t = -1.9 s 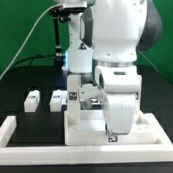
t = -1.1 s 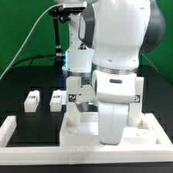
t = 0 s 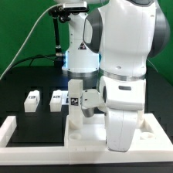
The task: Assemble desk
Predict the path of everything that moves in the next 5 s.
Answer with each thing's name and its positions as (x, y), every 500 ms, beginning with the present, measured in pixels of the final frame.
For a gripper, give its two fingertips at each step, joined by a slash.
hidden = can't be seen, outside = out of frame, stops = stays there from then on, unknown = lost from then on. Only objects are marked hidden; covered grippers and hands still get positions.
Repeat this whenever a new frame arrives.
gripper: (110, 144)/(110, 143) (111, 151)/(109, 137) (111, 153)/(108, 135) (95, 128)/(96, 113) (83, 121)/(94, 109) (33, 102)/(59, 94) (23, 98)/(54, 94) (7, 96)/(33, 96) (13, 94)/(35, 97) (16, 92)/(36, 94) (22, 87)/(39, 88)

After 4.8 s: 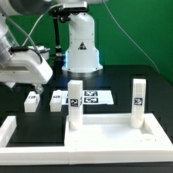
white desk leg: (56, 101) (56, 101) (56, 101) (56, 101) (56, 101) (56, 101) (59, 101) (59, 101) (58, 93) (69, 81) (84, 68)
gripper: (17, 91)/(37, 93) (27, 88)/(43, 90) (32, 87)/(48, 90) (40, 95)/(57, 98) (44, 98)/(60, 101) (47, 100)/(64, 104) (51, 101)/(61, 104) (52, 102)/(60, 103) (52, 100)/(60, 102) (60, 68)/(68, 70) (74, 65)/(82, 66)

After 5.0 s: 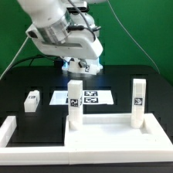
white desk leg: (84, 68) (94, 61) (113, 58) (139, 63) (149, 77) (157, 85) (159, 95) (156, 106) (156, 110) (156, 109) (157, 105)
gripper: (74, 65)/(82, 66) (89, 45)/(98, 46) (100, 49)/(109, 51) (147, 47)/(159, 49) (150, 57)/(163, 60) (155, 67)/(169, 69) (156, 81)/(169, 84) (155, 90)/(168, 94) (154, 92)/(168, 95) stops

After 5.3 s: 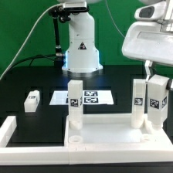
white desk leg: (158, 102) (158, 106) (159, 111) (149, 109) (151, 111) (153, 112) (153, 113) (151, 113) (151, 114) (151, 114) (151, 115)
gripper: (154, 88)/(168, 91) (155, 88)/(169, 91) (156, 93)/(170, 97) (146, 91)/(161, 95) (147, 94)/(161, 97) (151, 94)/(165, 98) (150, 95)/(164, 98) (148, 96)/(163, 99) (148, 96)/(162, 99) (148, 96)/(162, 99) (148, 99)/(162, 102)

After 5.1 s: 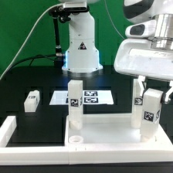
gripper: (148, 99)/(162, 101) (153, 98)/(166, 101) (149, 97)/(170, 102) (145, 97)/outside (144, 97)/outside (124, 89)/(154, 94) (140, 92)/(169, 97) (145, 96)/(169, 100) (150, 97)/(160, 100) (148, 97)/(151, 100) (147, 97)/(167, 102)

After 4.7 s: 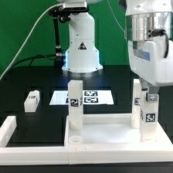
white desk leg: (149, 116) (151, 116) (151, 116) (152, 116) (149, 116) (147, 116) (147, 116) (149, 117) (150, 117) (145, 116) (150, 117)
gripper: (148, 97)/(153, 100) (143, 97)/(169, 102) (140, 103)/(171, 105) (147, 104)/(162, 105) (142, 103)/(153, 107) (140, 103)/(146, 107) (143, 99)/(171, 103) (134, 100)/(166, 101) (131, 104)/(162, 103) (137, 103)/(156, 104) (143, 102)/(155, 105)

